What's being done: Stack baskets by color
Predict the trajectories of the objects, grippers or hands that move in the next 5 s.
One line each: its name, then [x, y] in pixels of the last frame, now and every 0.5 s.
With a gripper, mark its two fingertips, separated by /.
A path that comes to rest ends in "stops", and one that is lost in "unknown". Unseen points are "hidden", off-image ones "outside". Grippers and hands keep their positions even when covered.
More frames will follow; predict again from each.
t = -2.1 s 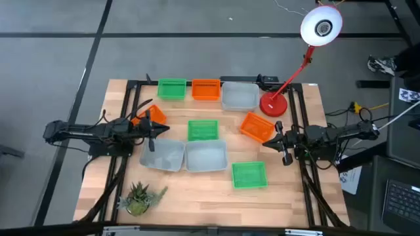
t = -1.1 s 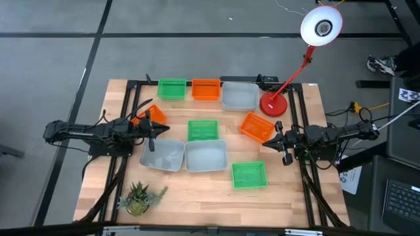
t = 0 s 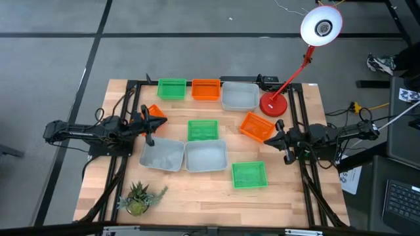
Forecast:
gray plastic basket: [206, 155] [206, 155] [206, 155] [206, 155] [206, 155] [206, 155] [209, 147] [227, 114] [223, 137] [214, 147] [210, 149]
green plastic basket: [203, 130] [203, 130] [203, 130] [203, 130] [203, 130] [203, 130] [201, 121] [223, 85] [215, 111] [209, 122] [208, 124]
robot's right gripper: [265, 142]/[265, 142] [272, 106]/[272, 106] [239, 124]/[239, 124] [208, 136]/[208, 136] [203, 147]/[201, 139] [208, 145]/[208, 138] [209, 137]/[209, 136] [237, 88]/[237, 87] [223, 127]/[223, 126] [212, 138]/[212, 137] [211, 138]/[211, 132]

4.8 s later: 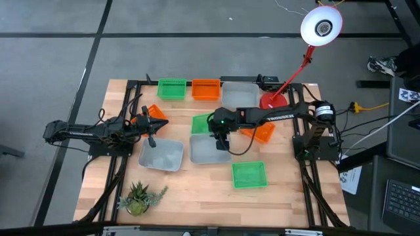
gray plastic basket: [210, 149] [211, 150] [211, 152] [213, 147] [222, 114] [240, 87] [242, 94] stops
robot's right gripper: [210, 137]/[210, 132] [213, 141]/[213, 134] [216, 143]/[216, 138] [214, 143]/[214, 143] [232, 87]/[232, 87] [249, 74]/[249, 74] [246, 82]/[246, 82] stops

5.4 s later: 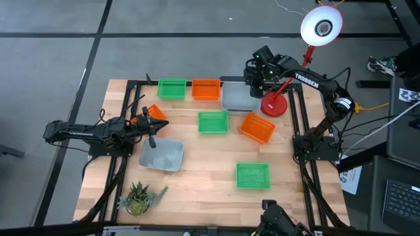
gray plastic basket: [241, 101] [241, 101] [240, 101] [240, 101] [240, 101] [240, 100] [240, 99] [240, 97] [239, 95] [238, 93] [238, 92]
robot's right gripper: [245, 85]/[246, 83] [246, 85]/[246, 82] [246, 80]/[246, 79] [247, 84]/[247, 84] [245, 87]/[245, 85] [240, 100]/[240, 97] [237, 118]/[237, 115] [237, 113]/[237, 110] [235, 102]/[235, 99] stops

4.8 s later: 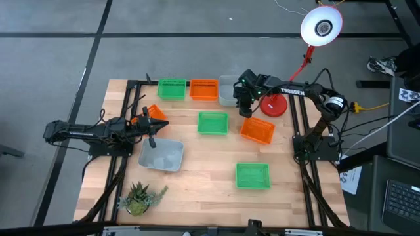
robot's right gripper: [236, 107]/[237, 104] [234, 95]/[235, 91] [250, 87]/[252, 85] [251, 89]/[253, 86] [238, 102]/[238, 99] [234, 114]/[234, 111] [229, 108]/[229, 105] [229, 104]/[230, 101] [232, 108]/[232, 105] [259, 125]/[260, 122] [275, 139]/[276, 136]

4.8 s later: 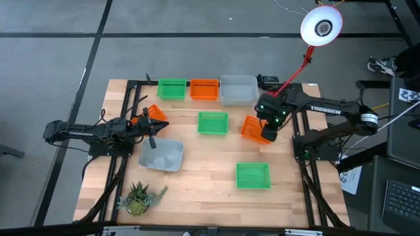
green plastic basket: [213, 123] [213, 123] [211, 123] [210, 123] [210, 123] [210, 123] [210, 123] [210, 126] [210, 129] [211, 132] [214, 134]
orange plastic basket: [258, 130] [258, 130] [240, 137] [238, 139] [236, 140] [236, 140] [237, 140] [239, 142] [242, 143] stops
robot's left gripper: [169, 123]/[169, 123] [169, 123]/[169, 123] [169, 123]/[169, 123] [169, 123]/[169, 123] [177, 124]/[177, 124] [197, 118]/[197, 118] [205, 126]/[205, 130] [209, 129]/[208, 133] [209, 131]/[209, 135] stops
robot's right gripper: [267, 133]/[268, 131] [281, 131]/[284, 130] [251, 125]/[254, 122] [246, 122]/[247, 119] [249, 120]/[251, 117] [267, 119]/[269, 116] [271, 122]/[274, 119] stops

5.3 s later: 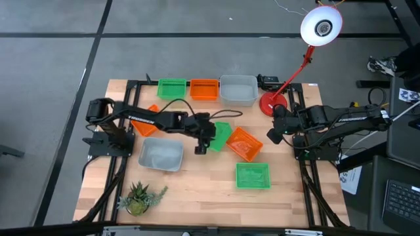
green plastic basket: [216, 135] [216, 136] [216, 137] [216, 138] [215, 138] [203, 127] [187, 111] [171, 88] [170, 88] [171, 91] [172, 92]
robot's left gripper: [216, 135]/[216, 139] [209, 144]/[209, 148] [207, 135]/[207, 139] [206, 125]/[209, 131] [206, 128]/[209, 133] [207, 127]/[207, 128] [182, 97]/[182, 97] [169, 76]/[169, 76] [169, 78]/[169, 78] [172, 81]/[172, 81] [173, 80]/[173, 82]

